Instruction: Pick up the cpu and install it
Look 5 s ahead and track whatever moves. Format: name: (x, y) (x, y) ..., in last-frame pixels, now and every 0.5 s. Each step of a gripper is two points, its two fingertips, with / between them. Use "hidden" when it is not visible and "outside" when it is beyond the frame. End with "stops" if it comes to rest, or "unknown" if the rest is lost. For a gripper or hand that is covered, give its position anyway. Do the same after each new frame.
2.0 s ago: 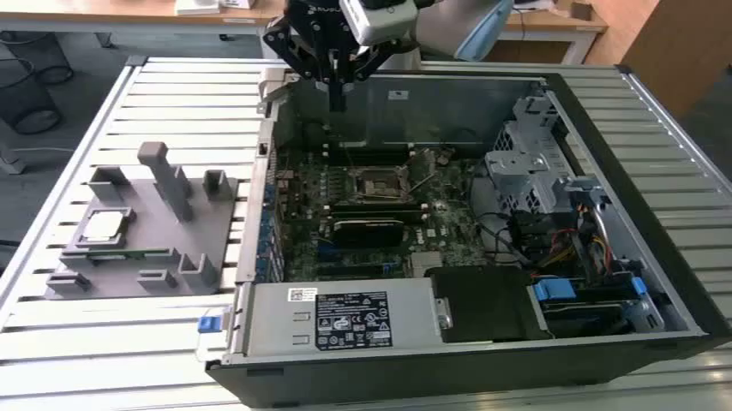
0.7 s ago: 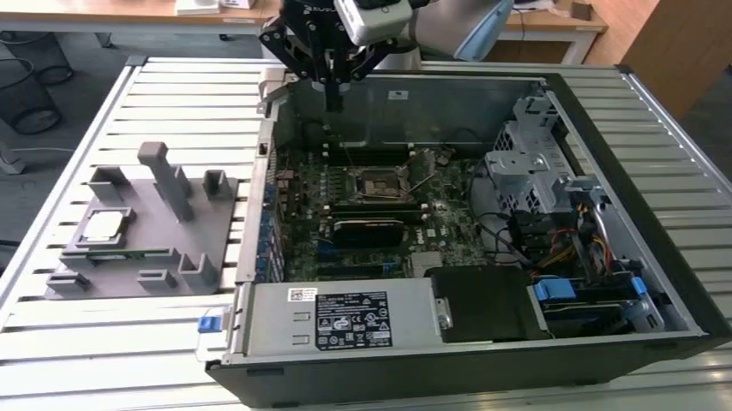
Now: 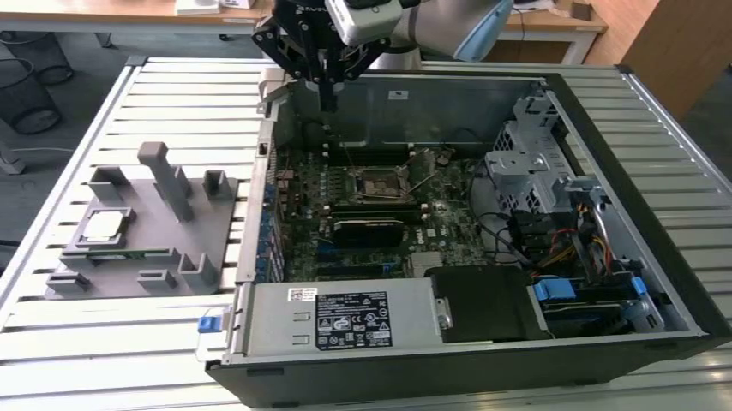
gripper: (327, 115)/(327, 115) (324, 115)/(324, 115) (321, 115)/(321, 115) (319, 115)/(319, 115) (317, 115)/(317, 115) (316, 115)/(315, 115) (315, 116)/(315, 116) (314, 116)/(313, 116) (312, 116)/(311, 116) (309, 116)/(309, 116) (303, 116)/(302, 116)

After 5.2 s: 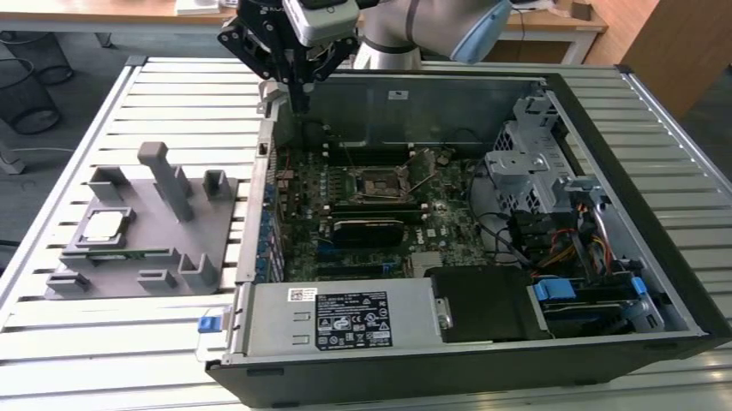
gripper: (300, 116)/(300, 116) (295, 116)/(295, 116) (291, 116)/(290, 116) (288, 116)/(287, 116) (284, 117)/(283, 117) (281, 117)/(281, 117) (280, 117)/(280, 117) (279, 117)/(278, 117) (277, 117)/(276, 117) (274, 117)/(274, 117) (269, 117)/(268, 117)

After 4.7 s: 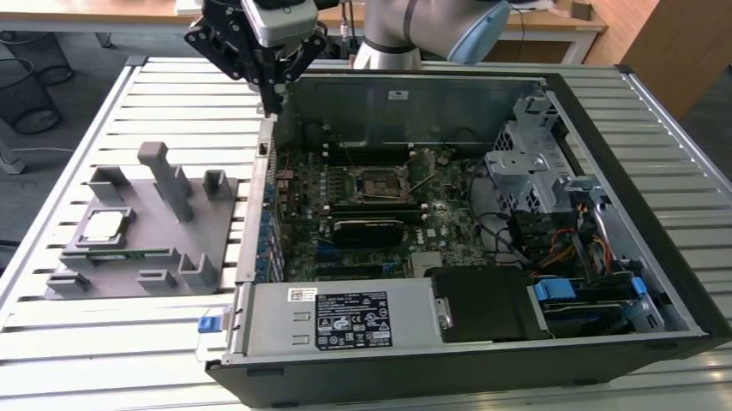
gripper: (273, 117)/(272, 117) (266, 117)/(265, 117) (257, 117)/(256, 117) (248, 118)/(248, 118) (233, 118)/(232, 118) (222, 119)/(221, 119) (214, 120)/(213, 119) (203, 121)/(203, 121) (192, 125)/(192, 125) (181, 127)/(181, 127) (171, 129)/(171, 129)

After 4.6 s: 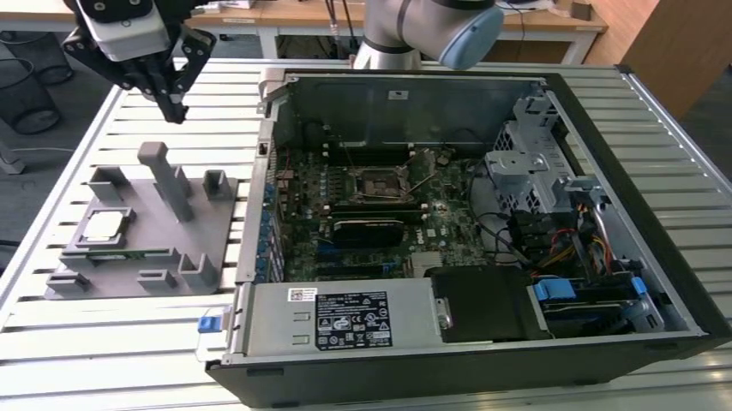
gripper: (179, 127)/(178, 127) (171, 129)/(170, 129) (164, 131)/(164, 131) (150, 133)/(150, 133) (135, 134)/(135, 134) (125, 135)/(124, 135) (119, 136)/(118, 136) (113, 137)/(112, 137) (105, 138)/(104, 138) (95, 139)/(94, 139) (82, 140)/(82, 140)

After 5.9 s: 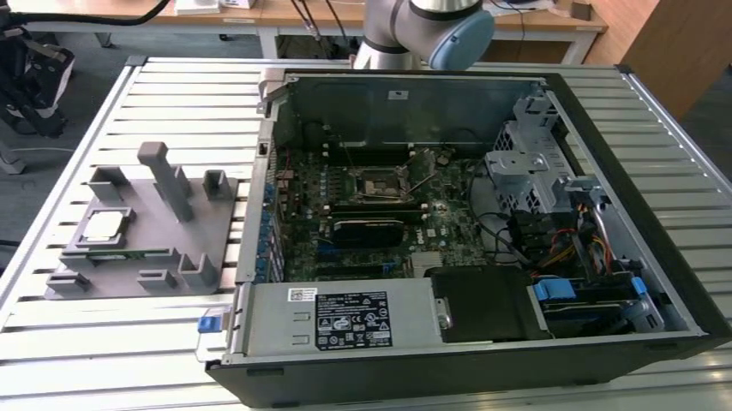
gripper: (57, 142)/(56, 142) (49, 143)/(48, 143) (46, 143)/(45, 143) (45, 144)/(45, 144) (46, 145)/(45, 145) (47, 147)/(47, 147) (56, 150)/(43, 150) (69, 154)/(34, 153) (80, 158)/(29, 157) (83, 164)/(33, 163) (86, 168)/(37, 167)

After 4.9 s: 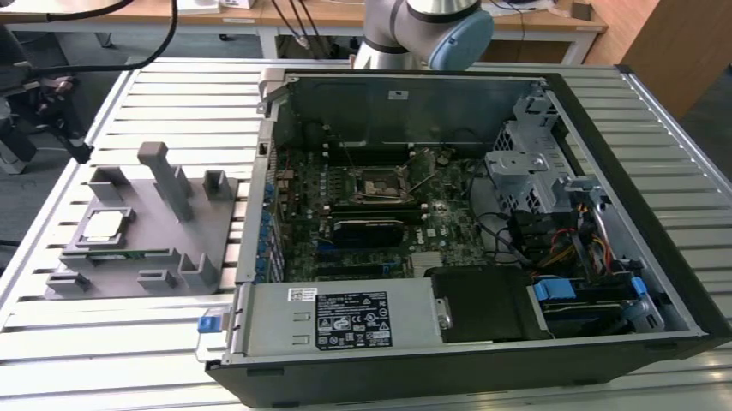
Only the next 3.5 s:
gripper: (85, 167)/(36, 166) (88, 172)/(39, 171) (91, 177)/(42, 176) (93, 179)/(45, 178) (94, 182)/(47, 181) (96, 185)/(49, 184) (98, 188)/(51, 187) (100, 194)/(53, 193)

